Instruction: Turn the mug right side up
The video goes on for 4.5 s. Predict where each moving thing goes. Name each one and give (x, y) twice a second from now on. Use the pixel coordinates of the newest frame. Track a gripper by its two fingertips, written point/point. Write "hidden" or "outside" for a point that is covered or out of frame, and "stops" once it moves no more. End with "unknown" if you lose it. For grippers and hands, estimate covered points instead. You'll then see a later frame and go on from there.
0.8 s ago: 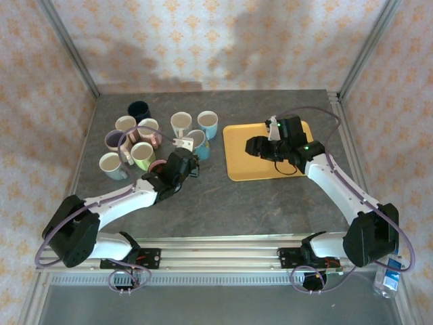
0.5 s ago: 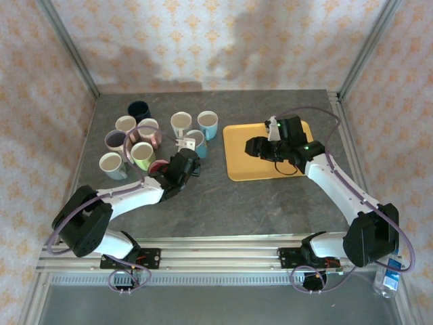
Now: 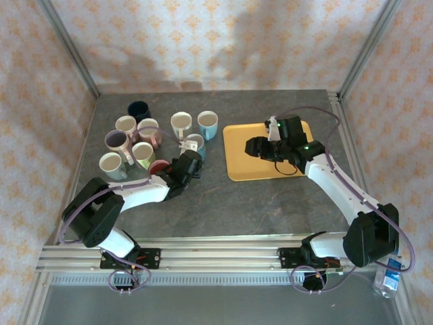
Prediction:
robot's left gripper: (190, 157)/(192, 157) (188, 153)/(197, 154) (178, 143)/(193, 144) (152, 135)/(179, 135) (102, 152)/(130, 145) (115, 153)/(140, 147) (117, 150)/(142, 145) (119, 149)/(144, 144) (120, 149)/(145, 144) (122, 146)/(146, 142)
robot's right gripper: (246, 148)/(256, 150) (247, 148)/(257, 150) (250, 145)/(262, 147) (254, 139)/(276, 141) (299, 135)/(324, 143) (309, 137)/(333, 146) (303, 147)/(328, 152) (297, 147)/(319, 152) (289, 151)/(311, 155) (290, 150)/(313, 155)

